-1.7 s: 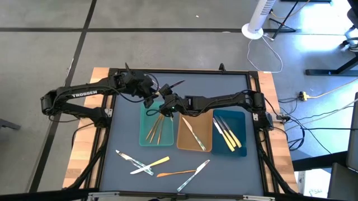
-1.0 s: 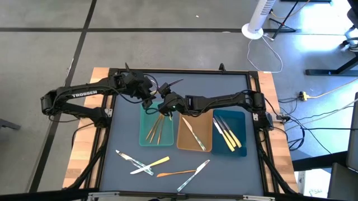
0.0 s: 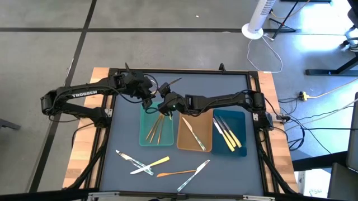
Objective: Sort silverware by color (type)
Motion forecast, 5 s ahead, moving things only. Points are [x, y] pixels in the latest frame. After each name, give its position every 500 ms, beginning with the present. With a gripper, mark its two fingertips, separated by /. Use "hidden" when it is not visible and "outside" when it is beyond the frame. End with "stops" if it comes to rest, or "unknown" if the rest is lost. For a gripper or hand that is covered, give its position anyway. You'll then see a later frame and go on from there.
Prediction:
yellow-handled knife: [166, 86] [166, 83] [166, 77] [168, 69] [168, 63] [168, 60] [170, 60] [171, 62] [173, 66] stops
robot's left gripper: [155, 95]/[156, 96] [155, 93]/[156, 94] [155, 87]/[156, 88] [159, 80]/[160, 81] [162, 74]/[163, 76] [162, 72]/[163, 73] [164, 71]/[165, 72] [167, 74]/[168, 75] [169, 78]/[170, 79] stops
robot's right gripper: [160, 91]/[159, 89] [161, 92]/[160, 87] [166, 91]/[166, 85] [186, 90]/[187, 83] [195, 85]/[200, 79] [177, 73]/[182, 69] [173, 70]/[177, 67] [169, 71]/[173, 67] [168, 71]/[171, 67] [168, 71]/[170, 68] [168, 71]/[168, 71]

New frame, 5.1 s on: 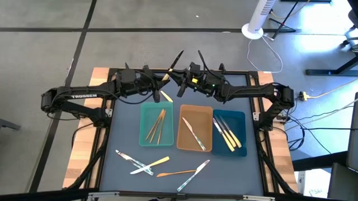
yellow-handled knife: [172, 67] [172, 69] [173, 70] [186, 71] [205, 88] [216, 111] [224, 125] [228, 127] stops
robot's right gripper: [168, 71]/[168, 71] [168, 72]/[168, 71] [170, 72]/[170, 72] [184, 74]/[184, 74] [204, 91]/[204, 91] [217, 116]/[217, 116] [226, 133]/[226, 133] [232, 134]/[232, 133] stops

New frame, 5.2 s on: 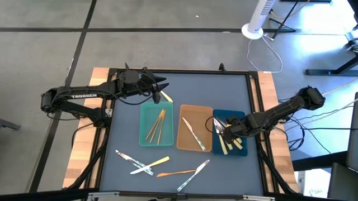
robot's left gripper: [167, 79]/[169, 83] [171, 95]/[171, 100] [165, 121]/[164, 127] [151, 146]/[148, 151] [151, 157]/[150, 162] [156, 163]/[156, 168] [156, 162]/[157, 167] [153, 162]/[154, 167] stops
robot's right gripper: [231, 134]/[233, 132] [230, 134]/[234, 132] [230, 134]/[233, 132] [230, 134]/[233, 132] [224, 133]/[227, 131] [216, 128]/[218, 124] [205, 129]/[206, 124] stops

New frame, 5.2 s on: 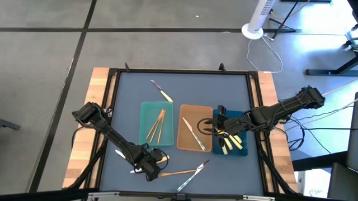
yellow-handled knife: [150, 165] [149, 166] [151, 165] [157, 151] [161, 131] [165, 120] [169, 118] [172, 117] [172, 117] [174, 116] [175, 116]
robot's left gripper: [153, 163]/[154, 165] [152, 165]/[152, 166] [153, 166]/[154, 168] [159, 151]/[160, 153] [164, 130]/[164, 131] [168, 119]/[167, 120] [172, 118]/[171, 119] [176, 117]/[175, 118] [178, 117]/[177, 118] [180, 115]/[179, 117] [182, 116]/[182, 117]
robot's right gripper: [204, 129]/[204, 124] [204, 129]/[204, 124] [204, 129]/[204, 124] [204, 129]/[204, 124] [199, 129]/[199, 124] [194, 122]/[195, 117] [185, 120]/[185, 115] [182, 119]/[184, 114] [182, 119]/[184, 115] stops

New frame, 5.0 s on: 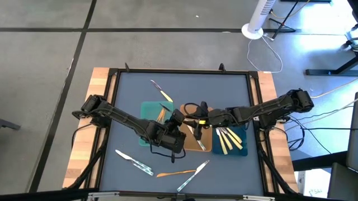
yellow-handled knife: [175, 116] [176, 117] [176, 117] [176, 118] [177, 117] [181, 112] [189, 102] [199, 101] [207, 106] [212, 116] [219, 121]
robot's left gripper: [182, 116]/[182, 117] [183, 116]/[183, 118] [183, 116]/[183, 117] [184, 116]/[182, 118] [186, 116]/[183, 120] [181, 113]/[180, 117] [160, 100]/[160, 106] [140, 96]/[142, 102] [143, 102]/[145, 107] stops
robot's right gripper: [183, 122]/[185, 117] [183, 126]/[184, 121] [184, 123]/[184, 122] [184, 123]/[184, 122] [184, 122]/[184, 121] [188, 116]/[188, 116] [197, 109]/[197, 109] [207, 107]/[207, 107] [212, 112]/[212, 112] [219, 122]/[219, 122] [227, 134]/[227, 134]

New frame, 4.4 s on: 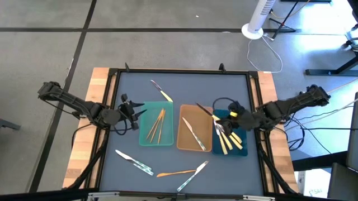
yellow-handled knife: [210, 114] [218, 120] [225, 125] [228, 128] [227, 130] [227, 131] [227, 132] stops
robot's right gripper: [217, 121]/[217, 121] [225, 132]/[226, 131] [232, 134]/[232, 134] [232, 135]/[233, 135] [231, 137]/[231, 137] [231, 137]/[231, 137] [229, 138]/[232, 136] [229, 138]/[233, 136] [232, 138]/[236, 136] [225, 145]/[228, 142] [200, 159]/[202, 155]

